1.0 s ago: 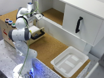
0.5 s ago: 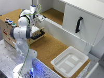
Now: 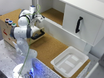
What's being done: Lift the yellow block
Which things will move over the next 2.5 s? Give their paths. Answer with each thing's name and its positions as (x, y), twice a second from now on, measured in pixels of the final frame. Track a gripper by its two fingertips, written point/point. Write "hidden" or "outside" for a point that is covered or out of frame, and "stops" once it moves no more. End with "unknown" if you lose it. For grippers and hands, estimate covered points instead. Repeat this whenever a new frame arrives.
gripper: (34, 24)/(31, 27) (31, 24)/(29, 27) (31, 26)/(31, 29) (32, 27)/(32, 30) (30, 27)/(30, 31) (29, 27)/(30, 32)

